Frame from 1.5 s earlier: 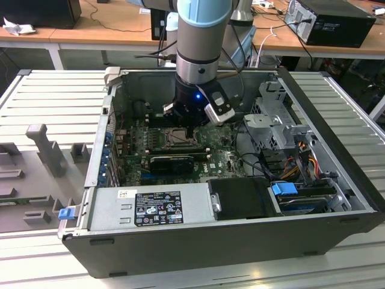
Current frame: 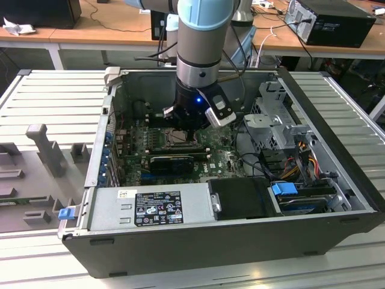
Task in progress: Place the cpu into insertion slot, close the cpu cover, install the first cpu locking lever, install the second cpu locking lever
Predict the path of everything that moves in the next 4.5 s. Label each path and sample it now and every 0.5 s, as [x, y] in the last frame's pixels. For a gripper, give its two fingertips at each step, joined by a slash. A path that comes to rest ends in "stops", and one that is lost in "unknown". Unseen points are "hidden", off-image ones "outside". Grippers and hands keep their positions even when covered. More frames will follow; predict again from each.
gripper: [190, 140]/[189, 140] [187, 141]/[187, 141] [179, 143]/[179, 143] [173, 148]/[172, 148] [168, 147]/[167, 147] [167, 149]/[166, 149] [166, 149]/[165, 149] [165, 148]/[165, 148] [163, 148]/[163, 148] [162, 144]/[162, 144]

